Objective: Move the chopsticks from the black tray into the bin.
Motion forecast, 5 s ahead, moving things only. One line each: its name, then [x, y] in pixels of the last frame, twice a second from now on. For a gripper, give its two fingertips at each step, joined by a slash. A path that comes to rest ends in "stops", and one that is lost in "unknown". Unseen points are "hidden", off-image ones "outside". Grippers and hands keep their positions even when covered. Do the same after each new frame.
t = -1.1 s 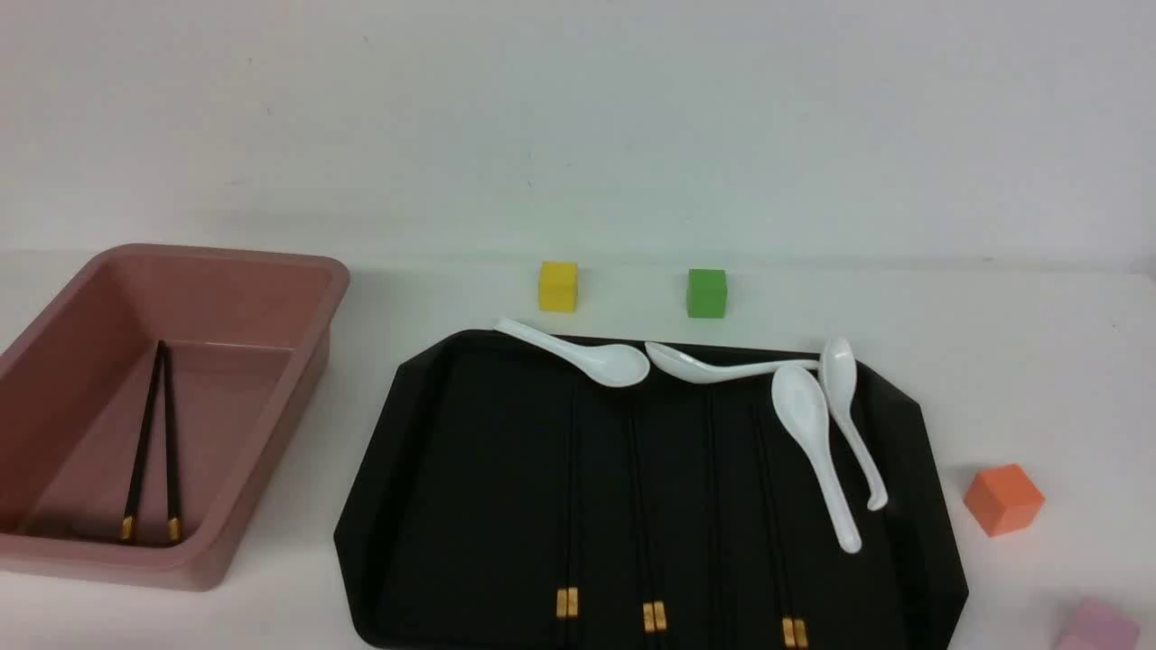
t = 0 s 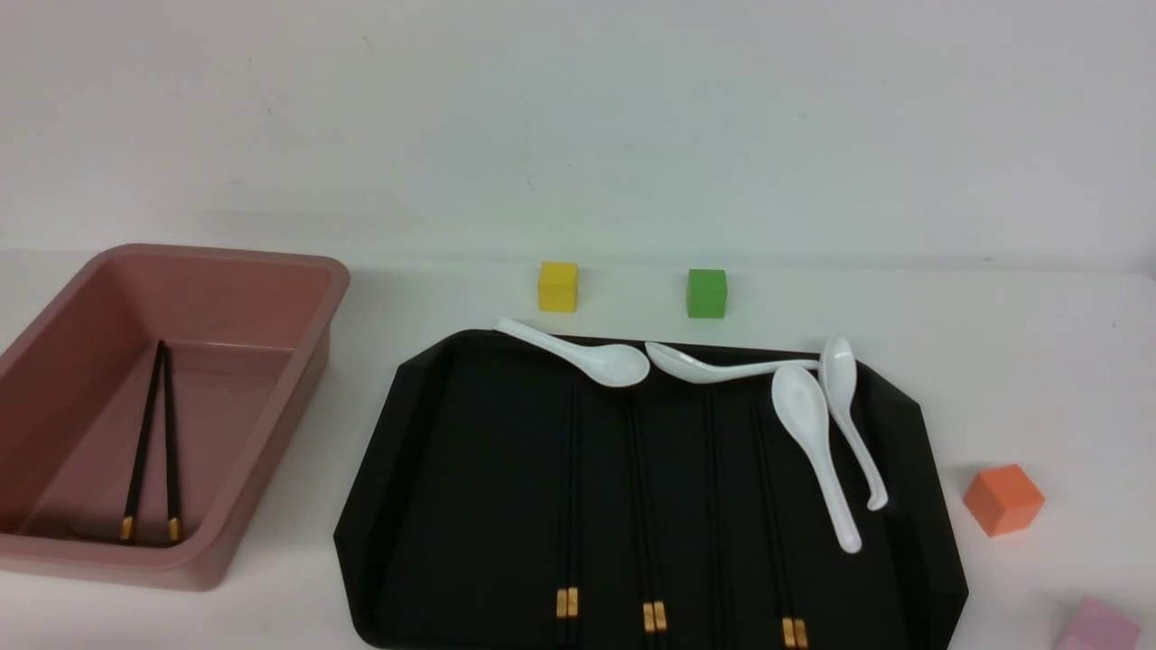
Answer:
black chopstick with gold band: [567, 511] [567, 511] [567, 511] [567, 511] [567, 511] [567, 511] [568, 511] [489, 428] [287, 285] [174, 348] [139, 450]
black chopstick with gold band: [574, 511] [574, 511] [574, 511] [574, 511] [574, 511] [574, 511] [576, 511] [498, 428] [298, 285] [184, 348] [213, 448]
robot's left gripper: outside outside [12, 574]/outside [219, 613]/[219, 613] [521, 621]/[524, 621] [553, 546]/[595, 544] [546, 561]/[594, 562] [578, 484]/[599, 481] [167, 302]/[192, 297] [145, 393]/[170, 388] [120, 372]/[128, 371]

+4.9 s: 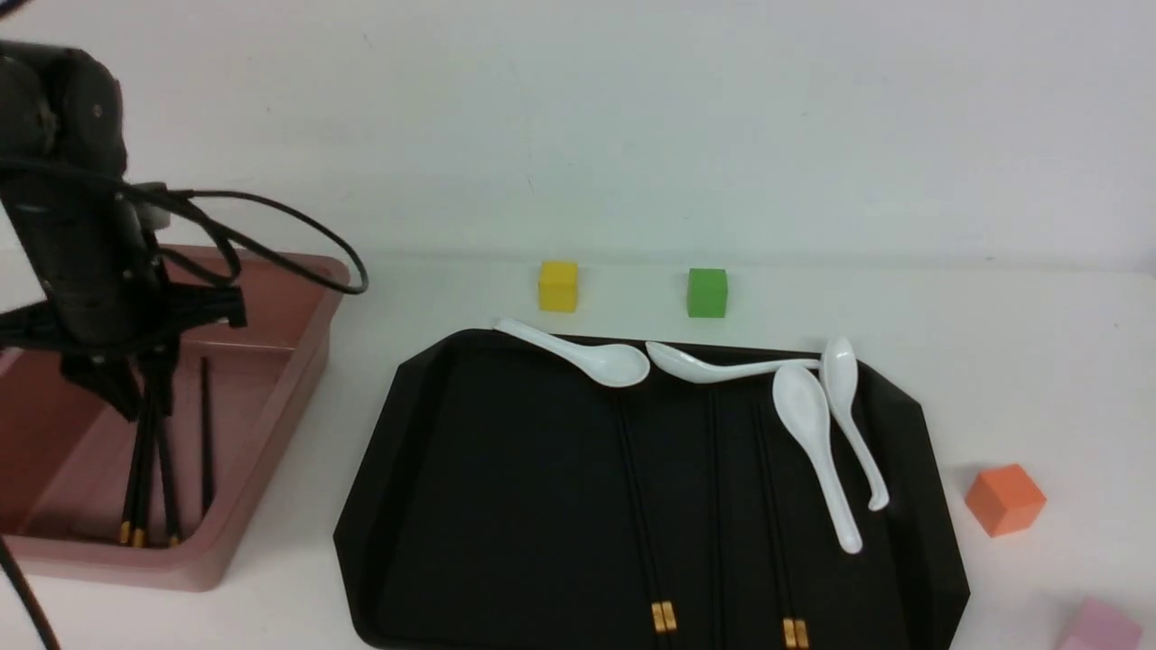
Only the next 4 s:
black chopstick with gold band: [206, 451] [229, 441] stops
robot's left gripper: [135, 405]/[165, 400] [107, 357]/[107, 357] [28, 634]/[28, 634] outside outside outside stops

